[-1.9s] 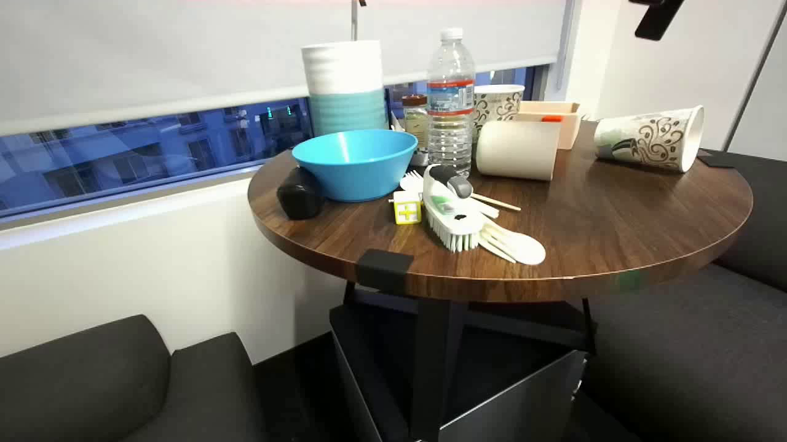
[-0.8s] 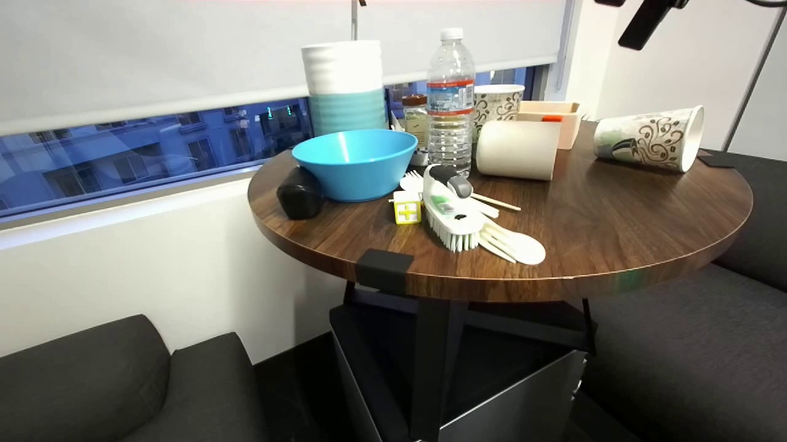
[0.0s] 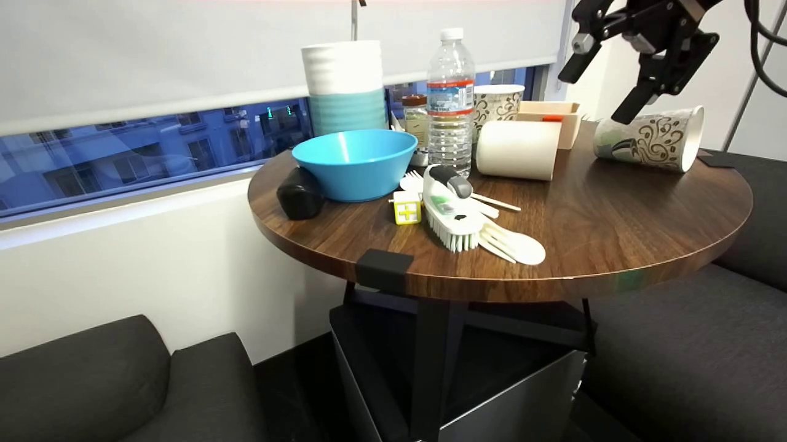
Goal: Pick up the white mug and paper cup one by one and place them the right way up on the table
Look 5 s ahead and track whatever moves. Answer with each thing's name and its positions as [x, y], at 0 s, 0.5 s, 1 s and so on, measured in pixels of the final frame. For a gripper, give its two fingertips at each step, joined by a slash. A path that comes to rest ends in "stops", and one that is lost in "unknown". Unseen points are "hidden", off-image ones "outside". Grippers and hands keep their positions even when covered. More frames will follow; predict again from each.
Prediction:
white mug: [518, 150] [518, 150] [518, 150] [518, 150] [518, 150] [515, 149] [522, 142] [530, 135] [561, 141] [598, 149] [636, 161]
gripper: [618, 123]/[569, 87] [586, 137]/[536, 102] [570, 143]/[523, 107] [554, 149]/[517, 117] [555, 152]/[513, 113] [537, 151]/[512, 127] [519, 130]/[512, 122] [517, 124]/[513, 121] [529, 130]/[526, 127] [580, 143]/[575, 142] [619, 159]/[614, 159]

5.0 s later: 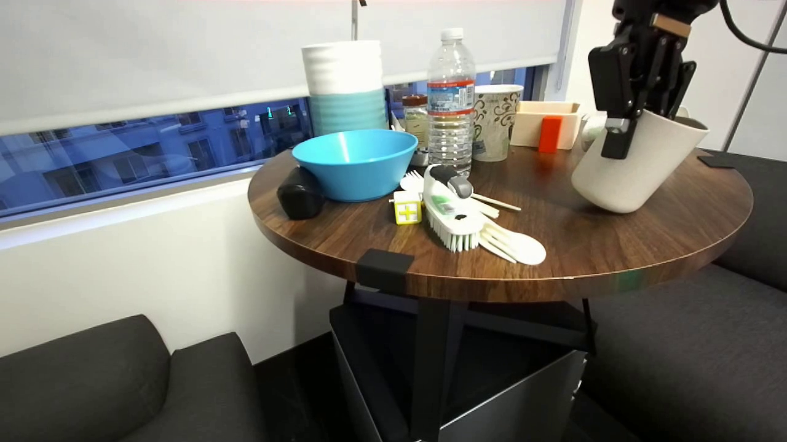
patterned paper cup: [636, 138] [636, 138] [636, 138] [636, 138] [636, 138] [636, 138] [634, 137] [631, 137] [628, 136] [652, 125] [680, 112]
gripper: [619, 159]/[614, 159] [632, 155]/[606, 161] [647, 97]/[597, 98] [689, 90]/[627, 71] [692, 100]/[629, 80] [696, 114]/[634, 83] [675, 110]/[621, 75] [669, 124]/[617, 91] [650, 128]/[621, 110] [636, 104]/[631, 101] [659, 96]/[654, 94]

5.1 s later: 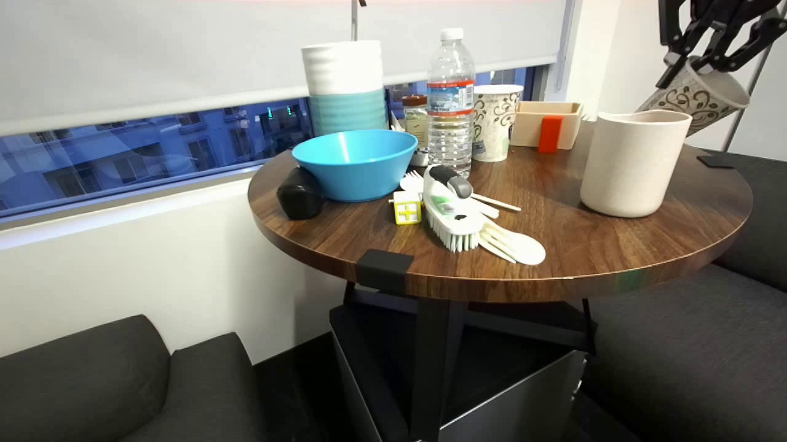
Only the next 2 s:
patterned paper cup: [687, 108] [692, 111] [684, 115] [671, 119] [657, 123]
gripper: [669, 92]/[664, 90] [690, 90]/[684, 89] [647, 108]/[641, 108] [662, 95]/[630, 98] [704, 39]/[645, 45]

